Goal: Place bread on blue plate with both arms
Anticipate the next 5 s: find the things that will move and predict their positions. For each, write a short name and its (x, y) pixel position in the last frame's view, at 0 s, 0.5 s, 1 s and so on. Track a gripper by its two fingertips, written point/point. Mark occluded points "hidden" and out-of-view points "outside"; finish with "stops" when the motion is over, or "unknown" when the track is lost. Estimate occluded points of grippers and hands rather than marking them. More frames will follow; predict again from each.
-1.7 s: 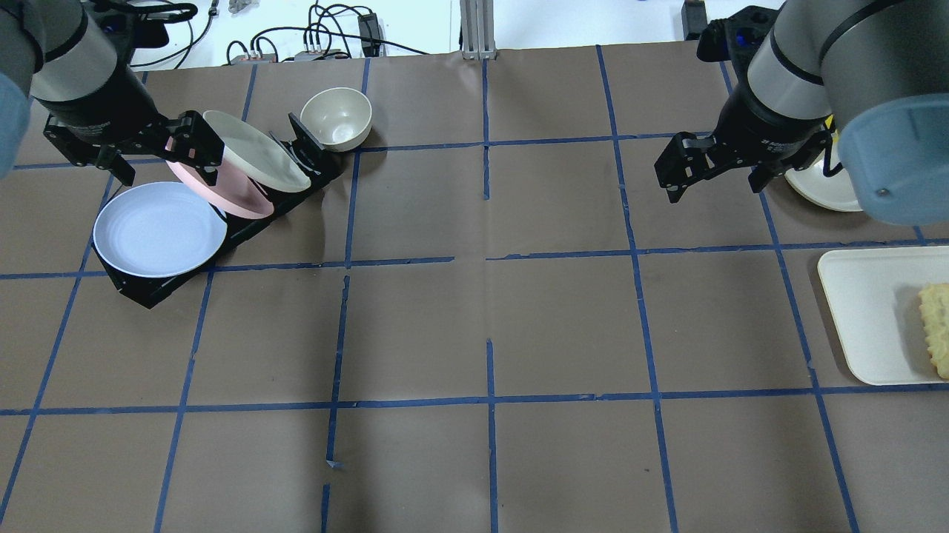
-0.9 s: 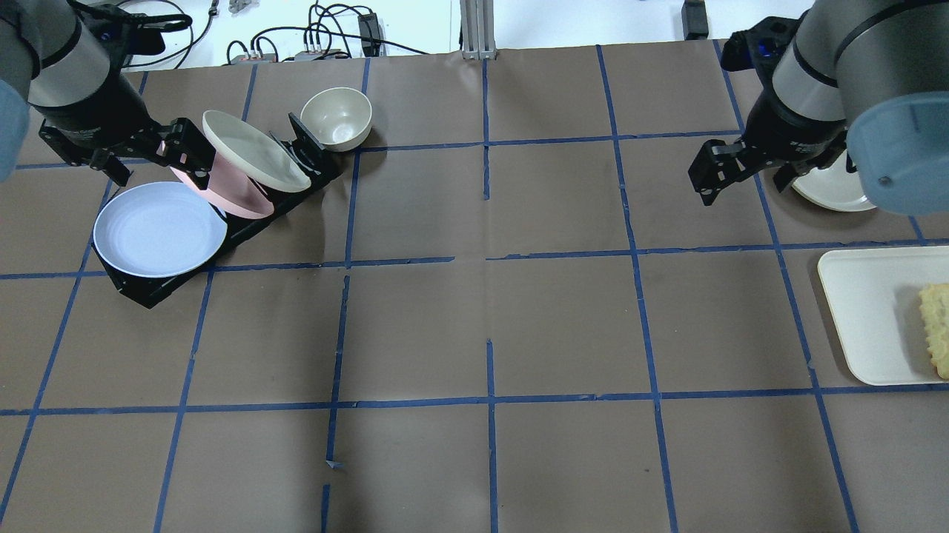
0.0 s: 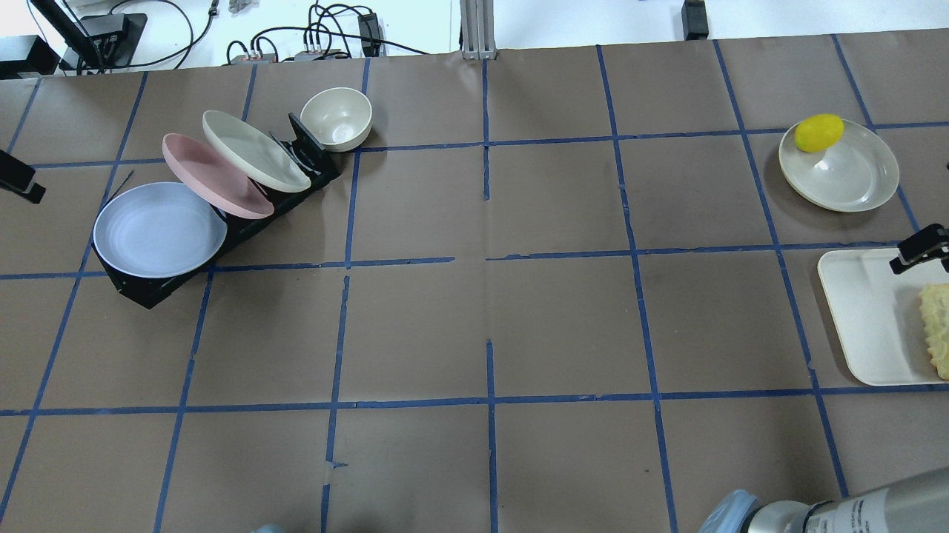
blue plate: (159, 230) (159, 230) (159, 230) (159, 230) (159, 230) (155, 231) (147, 236) (136, 242) (189, 233) (371, 199) (466, 196)
long golden bread: (942, 329) (942, 329) (942, 329) (942, 329) (940, 328) (941, 306) (931, 256) (880, 202) (830, 163) (770, 169) (711, 182)
robot's left gripper: outside/(39, 194) outside/(31, 194) (50, 175)/(89, 186) (81, 188)/(117, 197) (96, 205)/(128, 212) (111, 220)/(125, 222) (89, 211)/(92, 211) (38, 218)/(42, 218) (117, 222)/(121, 221) (315, 193)/(319, 191) (424, 206)/(428, 204)
robot's right gripper: (897, 265)/(946, 264) (932, 297)/outside (945, 316)/outside (936, 323)/outside (937, 326)/outside outside outside (886, 172)/(892, 171) (826, 159)/(833, 158) (763, 161)/(770, 160) (685, 175)/(693, 174)

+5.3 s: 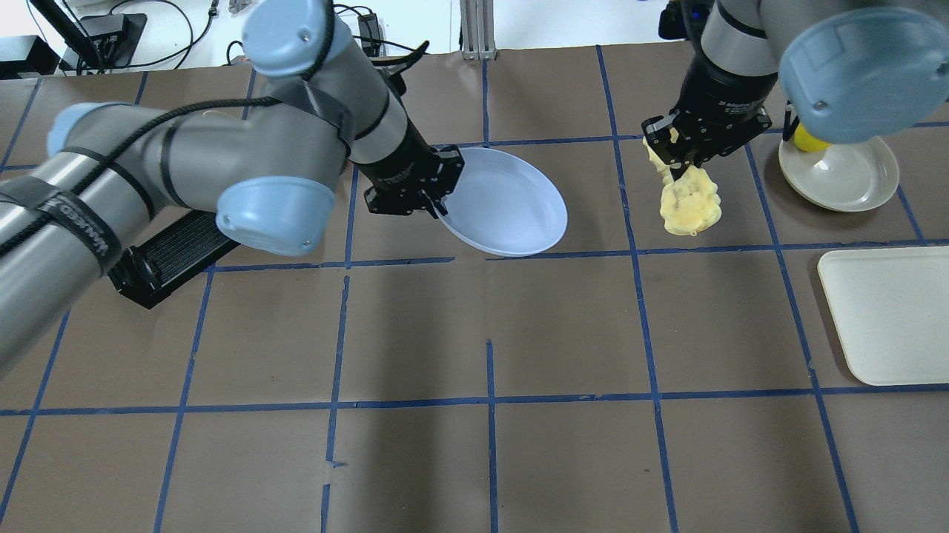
blue plate: (500, 201) (508, 228) (515, 254) (522, 277) stops
long golden bread: (684, 187) (632, 206) (580, 225) (536, 244) (538, 259) (528, 277) (517, 285) stops
robot's left gripper: (461, 232)/(468, 228) (424, 240)/(467, 223) (224, 187)/(278, 178) (98, 164)/(161, 164) (69, 159)/(137, 166) (43, 162)/(114, 177) (78, 176)/(150, 186) (114, 182)/(187, 184) (151, 183)/(223, 180) (169, 193)/(239, 186) (188, 190)/(258, 183)
robot's right gripper: (667, 173)/(674, 172) (656, 174)/(663, 173) (583, 196)/(590, 195) (526, 226)/(532, 225) (520, 251)/(532, 250) (503, 254)/(552, 249) (512, 225)/(569, 218) (571, 163)/(632, 158) (621, 162)/(691, 155) (642, 189)/(720, 182) (648, 190)/(728, 182)

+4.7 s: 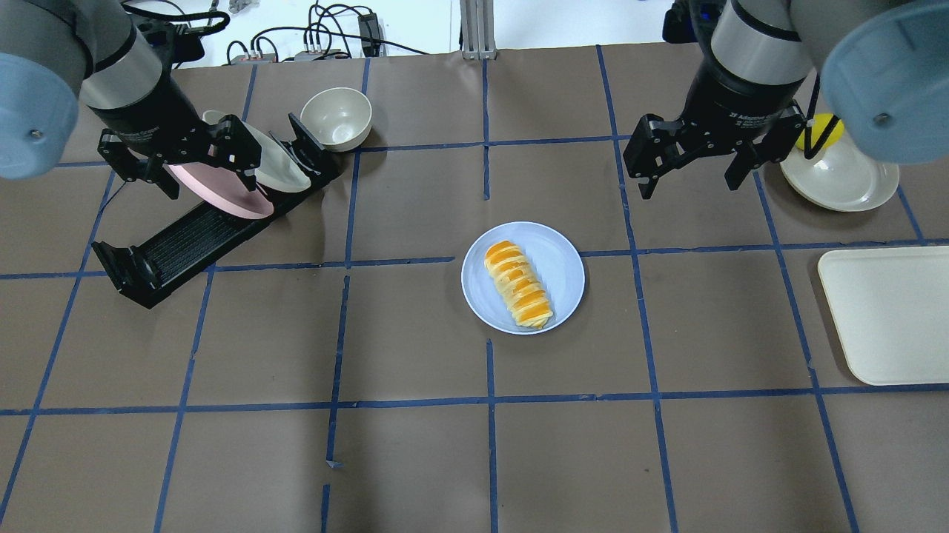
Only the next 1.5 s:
robot's right gripper: (646, 192)/(726, 184) (648, 189)/(729, 181) (662, 181)/(742, 176) (663, 182)/(743, 178)

